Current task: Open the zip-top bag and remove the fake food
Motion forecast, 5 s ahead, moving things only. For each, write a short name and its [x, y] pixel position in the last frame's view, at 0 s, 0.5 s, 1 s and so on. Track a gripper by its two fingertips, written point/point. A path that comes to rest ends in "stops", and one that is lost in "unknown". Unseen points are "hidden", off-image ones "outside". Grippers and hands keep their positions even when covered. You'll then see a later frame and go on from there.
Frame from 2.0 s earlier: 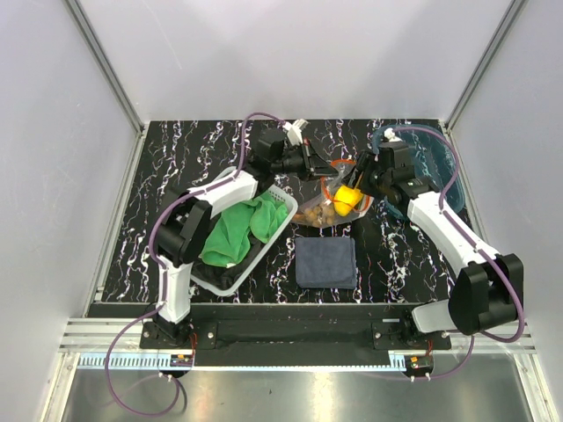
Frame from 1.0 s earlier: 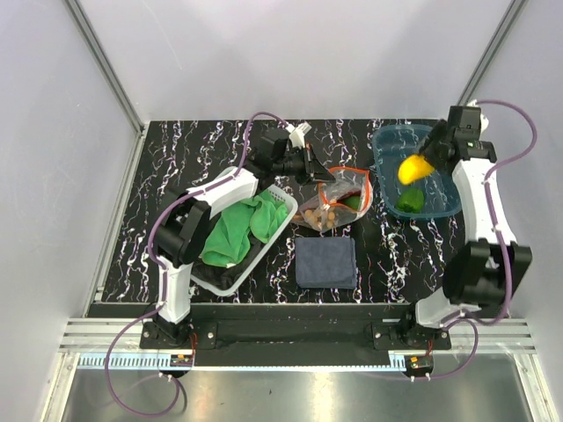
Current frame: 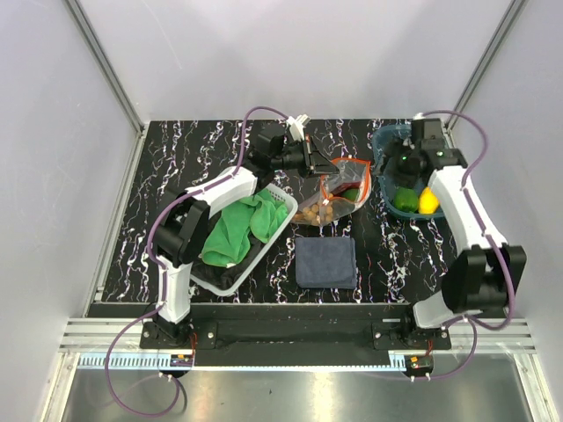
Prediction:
clear zip-top bag with orange zipper: [337, 194] [337, 197] [336, 203] [333, 211] [333, 211] [331, 214] [331, 213] [332, 209] [332, 206] [332, 203] [332, 201]
dark green fake avocado: [348, 194] [351, 197] [352, 207] [351, 221] [350, 222] [350, 223] [351, 216] [352, 201] [369, 182] [391, 160] hidden
bunch of small tan fake fruit: [316, 212] [316, 214] [317, 216] [321, 222] [321, 222] [321, 222] [321, 222] [320, 220] [318, 219] stops
robot's left gripper: [338, 170]/[338, 170] [344, 172]/[344, 172] [343, 177]/[343, 177] [345, 186]/[345, 186] [345, 187]/[345, 187] [343, 192]/[343, 192] [342, 194]/[342, 194] [339, 195]/[339, 195] [340, 192]/[340, 192] [341, 188]/[341, 188] [344, 181]/[344, 181]
robot's right gripper: [376, 173]/[392, 181] [347, 184]/[350, 186] [352, 195]/[364, 198] [349, 213]/[366, 217] [350, 214]/[363, 217] [339, 220]/[358, 225] [342, 213]/[357, 217] [341, 195]/[355, 201] [380, 165]/[395, 173] [405, 169]/[430, 182] [359, 182]/[375, 189]

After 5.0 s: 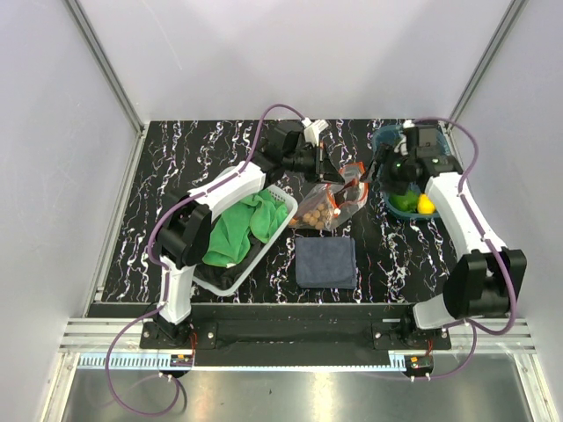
clear zip-top bag with orange zipper: [333, 200] [331, 202] [330, 207] [328, 208] [330, 205] [333, 199] [333, 200] [341, 204] [338, 200] [335, 196] [337, 184]
bunch of small tan fake fruit: [315, 216] [317, 216] [317, 221] [315, 222] [321, 216] [333, 203] [333, 208] [368, 143] [398, 164] [402, 173] [400, 173]
red fake meat slice with orange rind: [325, 203] [325, 206] [324, 208] [322, 209] [323, 208] [325, 208] [324, 208] [333, 217] [332, 216] [329, 212] [331, 199]
robot's left gripper: [344, 181]/[344, 181] [344, 180]/[344, 180] [351, 183]/[351, 183] [354, 186]/[354, 186] [346, 181]/[346, 181] [344, 174]/[344, 174] [343, 175]/[343, 175] [337, 188]/[337, 188] [340, 180]/[340, 180] [339, 170]/[339, 170] [340, 158]/[340, 158]
robot's right gripper: [363, 180]/[382, 188] [337, 195]/[344, 199] [327, 205]/[339, 212] [329, 206]/[330, 206] [336, 193]/[337, 194] [345, 181]/[346, 182] [342, 193]/[342, 193] [386, 144]/[387, 145] [419, 150]/[420, 150] [422, 155]/[441, 169] [393, 154]/[409, 165]

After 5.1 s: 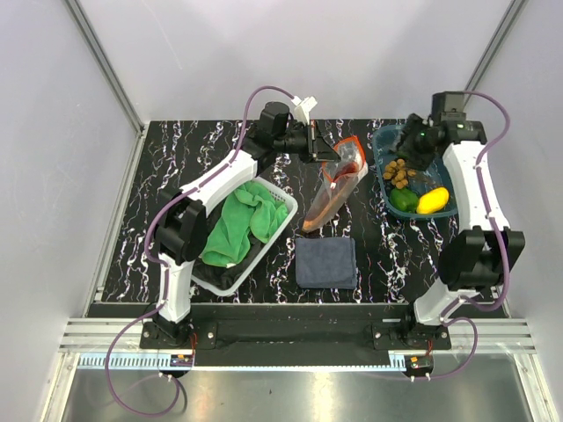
clear zip-top bag with orange zipper: [337, 183] [344, 181] [347, 186] [347, 192] [344, 194] [342, 191] [338, 191] [334, 193] [332, 194] [331, 197] [327, 199]
red fake meat slice with orange rind: [332, 197] [338, 194] [340, 200] [338, 203] [333, 202] [328, 198] [324, 196] [321, 197] [318, 199] [317, 200] [312, 201]
robot's left gripper: [340, 157]/[340, 157] [346, 157]/[346, 157] [352, 162]/[352, 162] [356, 163]/[356, 163] [356, 166]/[356, 166] [355, 166]/[355, 166] [353, 167]/[353, 167] [343, 164]/[343, 164] [345, 169]/[345, 169] [349, 173]/[349, 173] [353, 176]/[353, 176]
robot's right gripper: [389, 153]/[404, 164] [367, 151]/[372, 155] [358, 171]/[360, 173] [351, 181]/[354, 184] [344, 181]/[353, 189] [334, 174]/[348, 187] [336, 177]/[347, 187] [347, 199]/[351, 202] [342, 188]/[347, 193] [337, 188]/[346, 199] [335, 184]/[343, 193]

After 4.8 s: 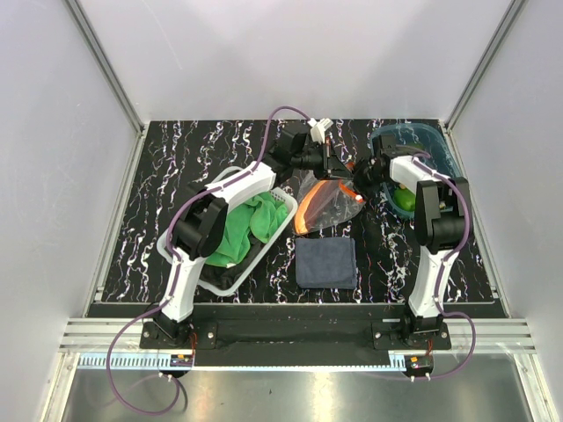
clear zip-top bag with orange zipper: [328, 200] [326, 197] [327, 197] [332, 198] [337, 197] [340, 191] [339, 187] [339, 184] [334, 184] [328, 180] [325, 183]
red fake meat slice with orange rind: [314, 201] [310, 200] [310, 198] [313, 200] [318, 200] [321, 193] [320, 189] [318, 187] [321, 187] [341, 175] [371, 149]
robot's left gripper: [353, 176]/[353, 176] [353, 176]/[353, 176] [354, 177]/[354, 177] [336, 166]/[343, 163] [311, 158]/[320, 159] [311, 166]/[318, 166] [298, 153]/[303, 153] [305, 159]/[308, 157] [300, 165]/[300, 165] [280, 165]/[280, 165] [278, 169]/[278, 169]
robot's right gripper: [336, 189]/[345, 199] [328, 177]/[335, 186] [324, 173]/[325, 174] [327, 180]/[327, 180] [332, 183]/[332, 183] [334, 167]/[334, 167] [333, 166]/[333, 166] [331, 161]/[331, 161] [333, 163]/[333, 163] [362, 156]/[362, 156] [393, 124]/[393, 124]

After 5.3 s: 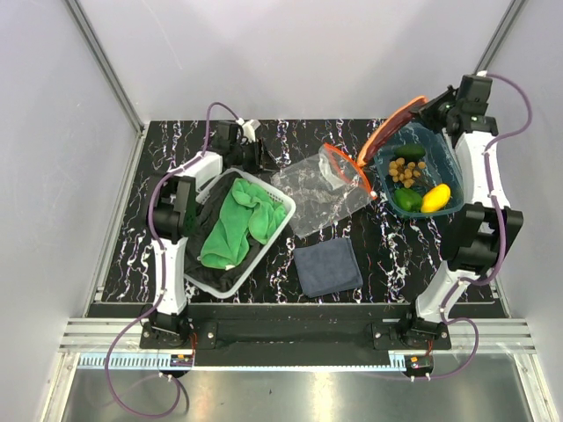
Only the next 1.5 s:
red fake meat slice with orange rind: [390, 130] [424, 154] [434, 165] [420, 167]
robot's left gripper: [272, 170]/[278, 169] [270, 147]/[280, 145] [304, 173]/[313, 174] [291, 187]/[307, 194]
robot's right gripper: [413, 113]/[413, 113] [445, 125]/[445, 125] [444, 135]/[444, 135] [394, 136]/[421, 140]

